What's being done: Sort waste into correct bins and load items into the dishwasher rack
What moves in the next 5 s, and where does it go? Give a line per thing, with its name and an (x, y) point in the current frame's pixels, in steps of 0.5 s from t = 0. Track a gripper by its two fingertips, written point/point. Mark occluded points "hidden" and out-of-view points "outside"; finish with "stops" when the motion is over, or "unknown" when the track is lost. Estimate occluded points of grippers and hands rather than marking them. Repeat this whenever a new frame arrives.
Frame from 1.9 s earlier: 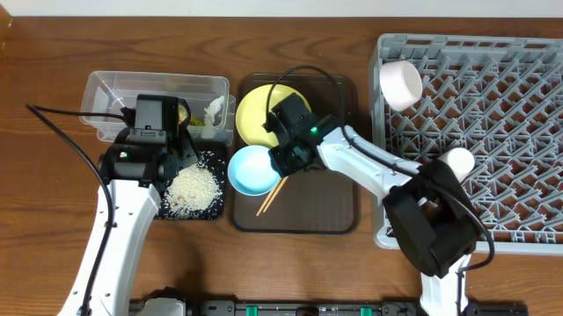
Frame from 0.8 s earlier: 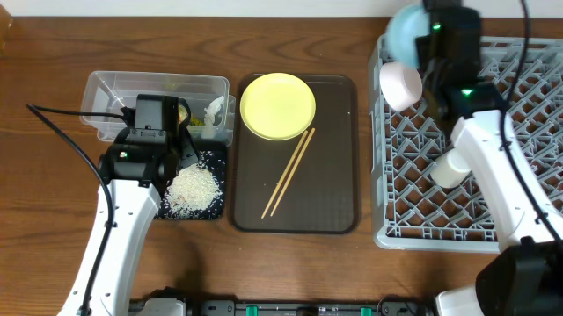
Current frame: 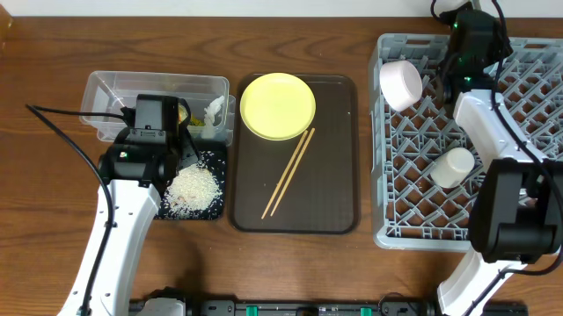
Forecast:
light blue bowl: hidden (464, 37) (461, 54) hidden hidden hidden (445, 84) (445, 84) hidden (445, 84) (445, 84)
yellow plate: (277, 106) (277, 106) (277, 106) (277, 106) (277, 109) (277, 111) (277, 114) (314, 75) (432, 65) (446, 121) (453, 119)
robot's right gripper: (503, 34)/(503, 34) (495, 53)/(495, 53) (474, 79)/(480, 78) (408, 81)/(432, 78) (319, 92)/(339, 83) (306, 107)/(322, 103) (314, 105)/(314, 105) (356, 62)/(356, 62) (480, 47)/(480, 47) (485, 93)/(485, 93) (501, 88)/(501, 88)

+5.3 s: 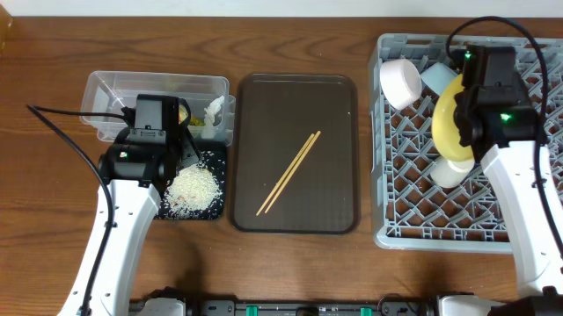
yellow plate: (457, 118) (447, 114) (439, 122) (431, 136) stops
wooden chopstick: (292, 172) (292, 172) (292, 172) (292, 172) (292, 172) (292, 172) (292, 172) (292, 172) (292, 172) (306, 176) (330, 168)
robot's right gripper: (503, 89)/(503, 89) (488, 79)/(488, 79) (473, 94)/(473, 94) (438, 92)/(474, 84) (353, 93)/(380, 85) (293, 149)/(313, 143) (297, 160)/(314, 157) (303, 161)/(321, 159) (297, 159)/(316, 157) (303, 162)/(316, 161) (324, 157)/(324, 157)

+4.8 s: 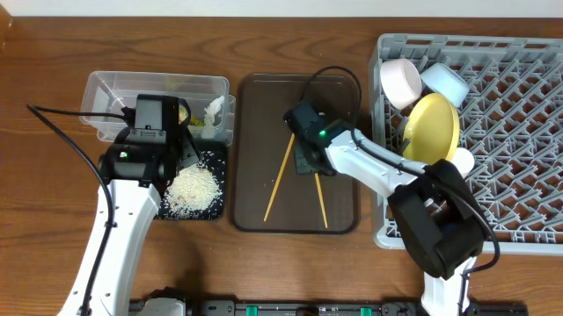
wooden chopstick: (317, 179) (350, 152) (401, 148) (397, 162) (394, 173) stops
wooden chopstick: (280, 175) (276, 173) (274, 173) (274, 173) (274, 173) (274, 173) (281, 172) (317, 162) (371, 135) (404, 148) (393, 172)
robot's left gripper: (155, 156)/(186, 142) (155, 156)/(186, 142) (155, 156)/(186, 142) (155, 156)/(186, 142) (155, 156)/(186, 142) (155, 156)/(186, 142) (155, 156)/(186, 142) (155, 156)/(186, 142) (155, 156)/(186, 142) (153, 156)/(187, 141) (160, 162)/(196, 150)
robot's right gripper: (315, 162)/(315, 162) (350, 130)/(350, 130) (402, 128)/(402, 128) (386, 129)/(409, 130) (335, 99)/(365, 95) (273, 148)/(295, 140) (277, 167)/(291, 162) (310, 153)/(310, 153) (381, 112)/(381, 112) (399, 131)/(409, 132) (389, 127)/(406, 129)

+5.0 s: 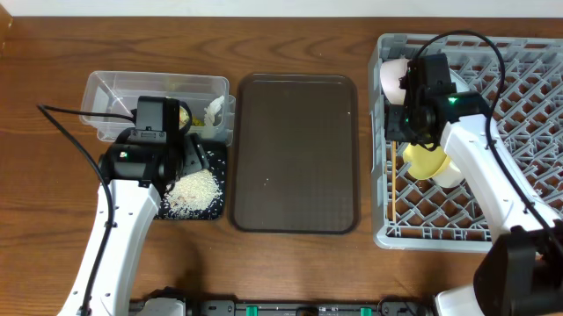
robot's left gripper: (160, 162)/(196, 150) (151, 181)/(194, 172) (146, 189)/(192, 180) (146, 189)/(192, 180) (146, 189)/(192, 180) (146, 189)/(192, 180) (146, 189)/(192, 180) (146, 189)/(192, 180) (146, 189)/(192, 180) (144, 193)/(190, 185) (153, 184)/(196, 179)
robot's right gripper: (389, 127)/(406, 129) (388, 144)/(415, 147) (416, 161)/(466, 167) (416, 163)/(467, 168) (425, 153)/(477, 157) (419, 170)/(469, 170) (412, 181)/(460, 178) stops

